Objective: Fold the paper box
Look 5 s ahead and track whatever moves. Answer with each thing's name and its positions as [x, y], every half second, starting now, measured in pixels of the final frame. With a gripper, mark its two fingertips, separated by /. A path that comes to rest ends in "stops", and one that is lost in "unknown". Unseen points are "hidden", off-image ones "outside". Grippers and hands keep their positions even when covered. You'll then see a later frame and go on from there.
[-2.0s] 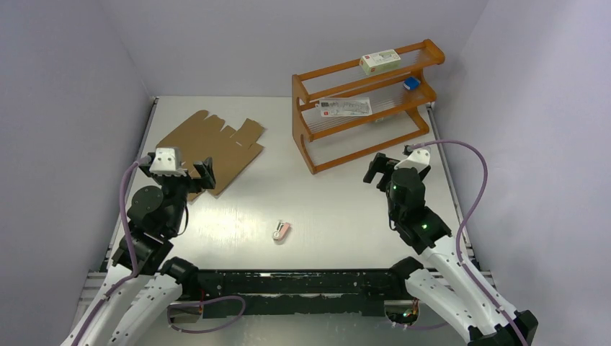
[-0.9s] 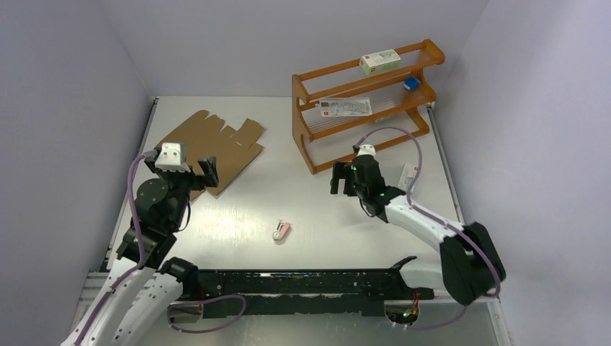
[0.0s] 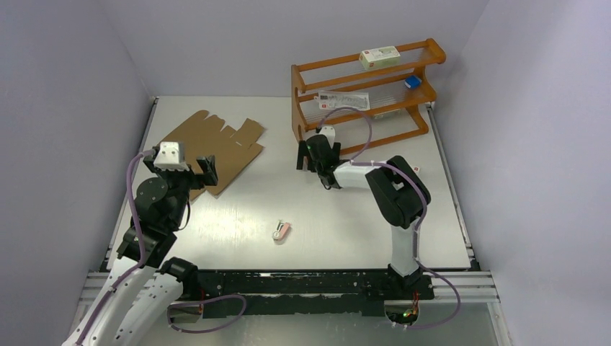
orange wooden rack: [365, 98] [366, 88] stops
white and green carton: [380, 57] [380, 48] [380, 43] stops
flat clear plastic packet: [343, 100] [341, 86] [341, 80] stops
robot's left gripper: [181, 154]/[213, 155] [181, 153]/[213, 154] [189, 154]/[220, 155] [203, 155]/[232, 156] [194, 169]/[219, 163] [199, 182]/[221, 173] [211, 190]/[231, 181] [257, 198]/[276, 193] [226, 159]/[248, 154] [204, 165]/[228, 162] [202, 165]/[227, 164]
robot's right gripper: [302, 160]/[326, 161] [297, 139]/[320, 142] [295, 130]/[317, 133] [304, 146]/[327, 146] [310, 175]/[332, 174] [306, 181]/[326, 179] [308, 183]/[327, 180] [308, 185]/[328, 182] [282, 213]/[300, 202] [241, 253]/[257, 238] [269, 218]/[290, 215]

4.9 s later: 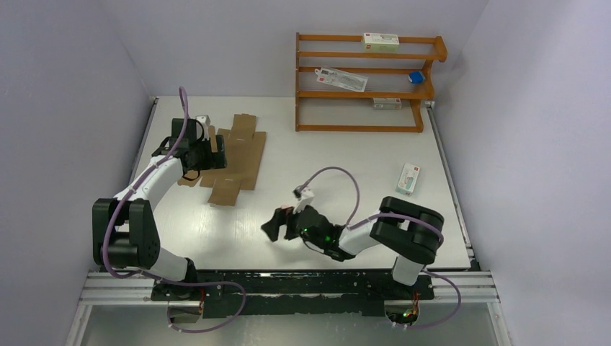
brown cardboard box blank: [217, 159] [217, 159] [217, 159] [217, 159] [217, 159] [217, 159] [217, 159] [223, 163] [232, 171] [245, 183] [248, 185]
robot's left gripper: [202, 166]/[227, 164] [202, 166]/[227, 164] [203, 166]/[228, 164] [205, 166]/[230, 164] [206, 166]/[230, 164] [200, 165]/[225, 162] [182, 158]/[204, 150] [193, 169]/[214, 161] [220, 193]/[240, 186] [236, 206]/[257, 200] [226, 167]/[250, 169]
robot's right gripper: [262, 226]/[283, 219] [279, 209]/[302, 206] [241, 213]/[263, 205] [261, 201]/[284, 199] [321, 167]/[340, 179] [323, 163]/[342, 173] [291, 180]/[308, 184] [285, 183]/[301, 186] [289, 190]/[304, 192] [298, 197]/[312, 203] [298, 208]/[309, 216]

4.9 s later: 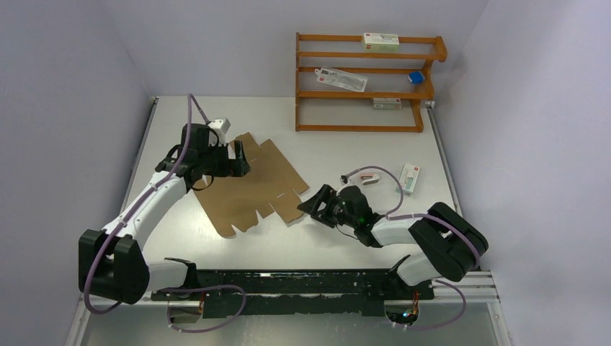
brown cardboard box blank: [248, 185] [248, 185] [248, 185] [263, 182] [270, 187] [270, 193] [273, 193] [281, 187] [284, 189] stops
robot's left gripper: [227, 168]/[250, 169] [223, 165]/[248, 169] [223, 164]/[247, 169] [221, 164]/[246, 168] [218, 157]/[239, 156] [222, 167]/[237, 164] [232, 167]/[235, 167] [242, 161]/[242, 161] [248, 162]/[248, 162] stops
robot's right gripper: [299, 206]/[311, 214] [295, 211]/[303, 218] [300, 209]/[301, 210] [319, 191]/[319, 191] [327, 183]/[327, 183] [327, 183]/[327, 183] [328, 182]/[328, 182] [335, 169]/[338, 169] [326, 153]/[340, 149] [300, 158]/[309, 147] [294, 156]/[300, 143]

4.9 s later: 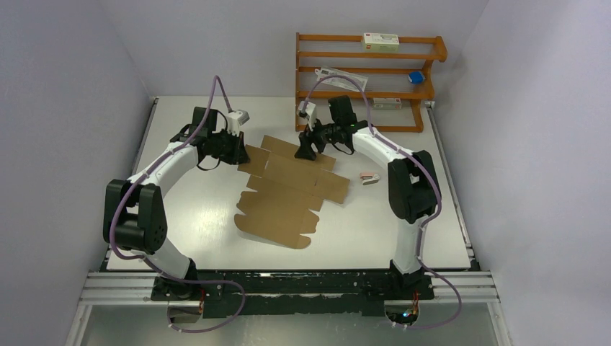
brown cardboard box blank: [285, 192] [284, 195] [288, 199] [290, 203] [293, 204] stops
robot's left gripper: [251, 161]/[251, 161] [251, 163]/[251, 163] [249, 166]/[250, 167] [243, 166]/[250, 168] [232, 138]/[244, 140] [257, 155]/[260, 155] [270, 171]/[272, 171] [266, 170]/[272, 171] [248, 189]/[263, 190] [249, 197]/[263, 197] [253, 193]/[265, 193]
robot's right gripper: [295, 156]/[300, 143] [296, 156]/[297, 153] [298, 159]/[298, 158] [297, 162]/[297, 162] [297, 161]/[297, 161] [296, 165]/[296, 165] stops

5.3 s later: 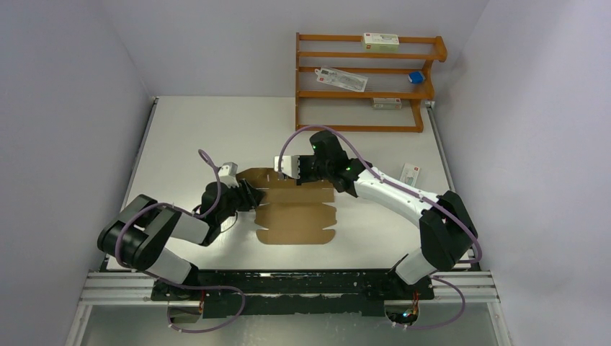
robot's left gripper: [258, 194]/[266, 193] [263, 191]/[268, 191] [267, 194]/[273, 195] [246, 173]/[261, 174] [229, 161]/[244, 158] [245, 179]/[254, 178] [251, 188]/[258, 187] [252, 174]/[257, 174] [256, 185]/[263, 186] [243, 173]/[255, 174] [231, 181]/[244, 180]
robot's right gripper: [292, 168]/[292, 168] [290, 168]/[290, 168] [290, 171]/[290, 171] [293, 170]/[293, 170] [291, 171]/[291, 171] [290, 177]/[290, 177] [292, 183]/[292, 183] [285, 172]/[285, 172] [287, 175]/[287, 175] stops

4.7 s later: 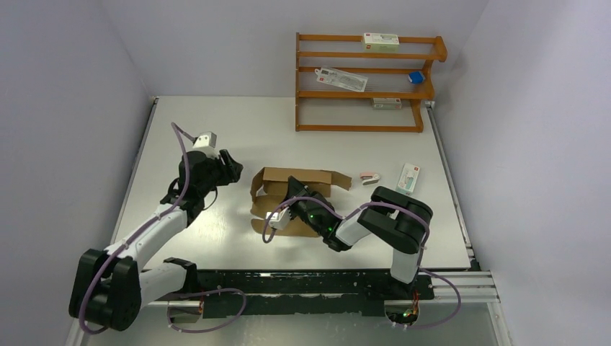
robot's left gripper: [230, 168]/[243, 167] [237, 184]/[248, 183] [254, 184]/[264, 187] [260, 186]/[270, 191] [260, 186]/[268, 190] [260, 187]/[269, 191] [261, 186]/[270, 189] [262, 184]/[268, 184] [259, 180]/[262, 180] [257, 180]/[260, 179] [254, 182]/[256, 181]
robot's right gripper: [288, 178]/[288, 178] [288, 177]/[287, 177] [287, 178]/[287, 177] [285, 180]/[285, 180] [285, 182]/[285, 182] [285, 184]/[285, 184] [284, 184]/[284, 184] [283, 185]/[283, 185] [279, 186]/[279, 186] stops

